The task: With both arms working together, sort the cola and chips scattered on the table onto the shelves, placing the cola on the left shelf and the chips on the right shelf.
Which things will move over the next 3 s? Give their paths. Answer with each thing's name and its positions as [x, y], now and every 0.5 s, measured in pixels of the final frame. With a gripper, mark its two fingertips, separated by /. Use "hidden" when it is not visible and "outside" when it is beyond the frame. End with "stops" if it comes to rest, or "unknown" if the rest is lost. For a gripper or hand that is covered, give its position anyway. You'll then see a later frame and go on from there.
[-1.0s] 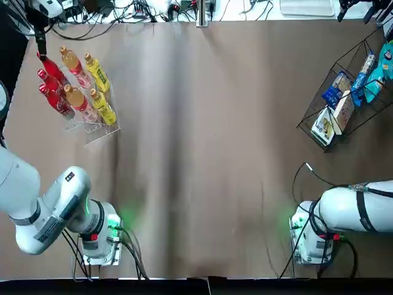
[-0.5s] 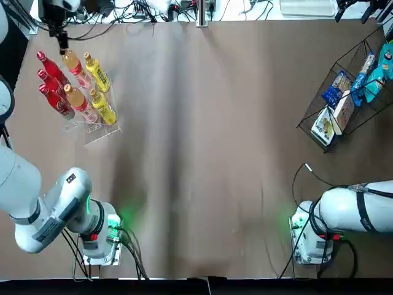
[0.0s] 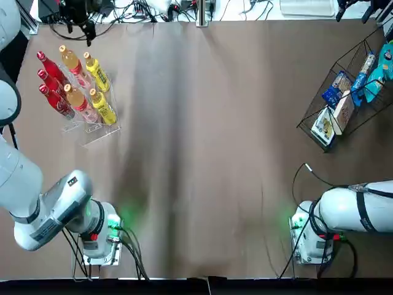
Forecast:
left gripper: [70, 33]/[89, 46] [83, 29]/[103, 39] [95, 25]/[117, 33] [81, 14]/[104, 17] [75, 19]/[98, 23] [76, 21]/[99, 25] [77, 23]/[99, 26]

